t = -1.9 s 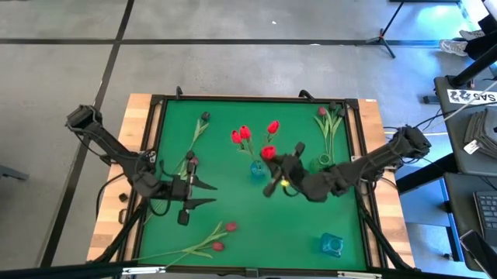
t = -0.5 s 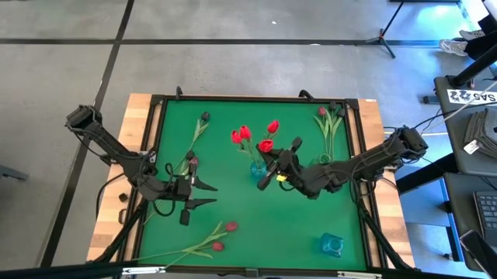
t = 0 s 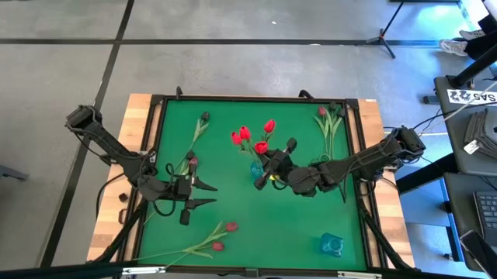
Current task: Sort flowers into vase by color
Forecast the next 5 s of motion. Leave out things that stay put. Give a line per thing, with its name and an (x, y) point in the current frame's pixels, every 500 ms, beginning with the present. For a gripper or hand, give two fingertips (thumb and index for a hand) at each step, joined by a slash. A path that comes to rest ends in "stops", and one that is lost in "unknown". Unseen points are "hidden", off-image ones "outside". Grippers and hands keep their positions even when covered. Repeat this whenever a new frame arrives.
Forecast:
red tulip: (260, 158) (262, 162) (266, 169) (268, 173) stops
red tulip: (265, 142) (253, 142) stops
pink tulip: (324, 133) (324, 133) (324, 133) (324, 133) (324, 133) (324, 133) (322, 133) (315, 133) (311, 134) (308, 134) (305, 135)
black tulip: (330, 129) (330, 129) (330, 129) (330, 129) (330, 129) (330, 129) (330, 129) (330, 129) (328, 130) (320, 130) (312, 131)
robot's right gripper: (254, 148)/(255, 147) (253, 153)/(262, 142) (263, 153)/(273, 138) (304, 109)/(317, 102) (320, 103)/(333, 99) (323, 119)/(334, 117) (322, 127)/(333, 125) (302, 130)/(312, 129) (323, 122)/(335, 120) (319, 125)/(330, 125) (312, 119)/(323, 117)

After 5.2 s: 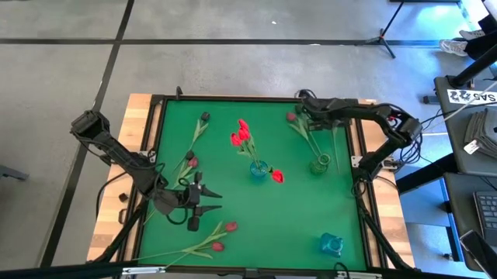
black tulip: (335, 136) (329, 132) (322, 129) (319, 128) (319, 129) (316, 124) (315, 98) (319, 115) (316, 121) (317, 126) (320, 130)
robot's right gripper: (325, 124)/(337, 123) (327, 131)/(335, 131) (309, 106)/(310, 106) (315, 122)/(319, 121) (316, 125)/(323, 124) (316, 118)/(317, 118) (313, 101)/(313, 101) (320, 112)/(320, 111) (319, 115)/(320, 115) (311, 127)/(313, 125) (318, 126)/(323, 120)

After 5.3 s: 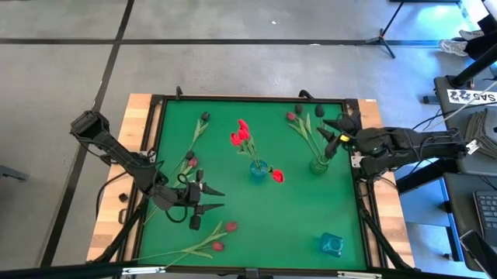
black tulip: (308, 131) (308, 131) (308, 131) (308, 131) (308, 131) (308, 131) (308, 131) (308, 130) (313, 90) (324, 84) (340, 117)
robot's right gripper: (318, 128)/(323, 121) (325, 92)/(333, 88) (323, 89)/(329, 88) (312, 104)/(321, 104) (304, 113)/(311, 113) (306, 122)/(313, 121) (304, 128)/(311, 126) (306, 126)/(306, 126) (308, 78)/(308, 78) (327, 79)/(327, 79) (335, 115)/(335, 115)

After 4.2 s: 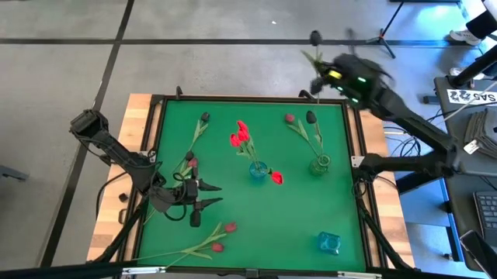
black tulip: (316, 66) (332, 99) (329, 128) (321, 136) (317, 146) (315, 149) stops
robot's left gripper: (222, 190)/(222, 199) (224, 188)/(224, 196) (223, 186)/(224, 194) (223, 185)/(224, 193) (222, 188)/(222, 196) (200, 174)/(202, 180) (180, 162)/(184, 167) (192, 135)/(198, 137) (194, 134)/(200, 136) (196, 135)/(200, 137) (198, 144)/(198, 144)
robot's right gripper: (316, 61)/(316, 61) (334, 98)/(334, 98) (326, 125)/(326, 125) (320, 130)/(320, 130) (316, 144)/(316, 143) (323, 146)/(326, 137) (324, 142)/(327, 131) (316, 144)/(319, 132) (317, 148)/(319, 136) (317, 149)/(318, 138) (320, 140)/(321, 127)

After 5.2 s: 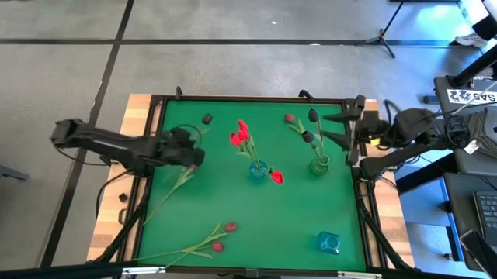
black tulip: (193, 143) (189, 150) (180, 189) (181, 220) (195, 236) (210, 253) (223, 243) (237, 233) (244, 231) (262, 217) (302, 180)
robot's left gripper: (195, 141)/(195, 141) (189, 153)/(189, 153) (184, 199)/(184, 200) (184, 229)/(184, 230) (190, 245)/(189, 246) (215, 256)/(215, 257) (236, 238)/(236, 238) (242, 229)/(241, 230) (238, 233)/(237, 236) (223, 226)/(222, 237) (211, 229)/(210, 238)
robot's right gripper: (320, 133)/(322, 119) (305, 149)/(304, 133) (302, 187)/(297, 170) (325, 222)/(316, 205) (312, 246)/(303, 231) (311, 268)/(306, 252) (264, 258)/(265, 242) (240, 240)/(242, 225) (240, 234)/(240, 232) (256, 228)/(256, 228) (315, 187)/(315, 187)

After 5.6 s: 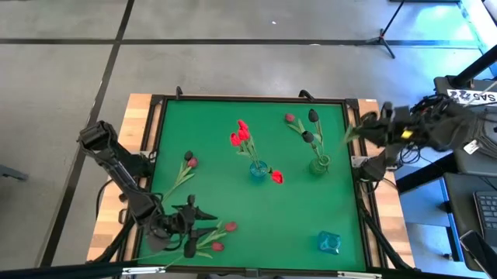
black tulip: (350, 135) (346, 138) (341, 143) (331, 151) (320, 157) (322, 164) stops
black tulip: (178, 177) (178, 177) (178, 177) (178, 177) (178, 177) (178, 177) (178, 177) (178, 177) (179, 175) (186, 172) (189, 194)
human hand: outside outside (340, 51)/(338, 58) outside (199, 47)/(205, 53) (113, 20)/(118, 25) outside outside (2, 7)/(6, 9) outside outside
robot's left gripper: (218, 219)/(218, 228) (218, 220)/(219, 228) (219, 219)/(219, 228) (218, 219)/(219, 228) (213, 219)/(214, 227) (188, 188)/(193, 192) (180, 160)/(187, 162) (185, 164)/(192, 165) (193, 161)/(194, 162) (199, 154)/(199, 155) (208, 196)/(208, 197)
robot's right gripper: (351, 133)/(351, 133) (354, 127)/(354, 127) (344, 137)/(344, 137) (335, 148)/(338, 144) (342, 155)/(344, 146) (341, 146)/(342, 136) (338, 150)/(339, 138) (331, 160)/(332, 149) (331, 158)/(332, 147) (329, 164)/(329, 152) (306, 203)/(306, 190)

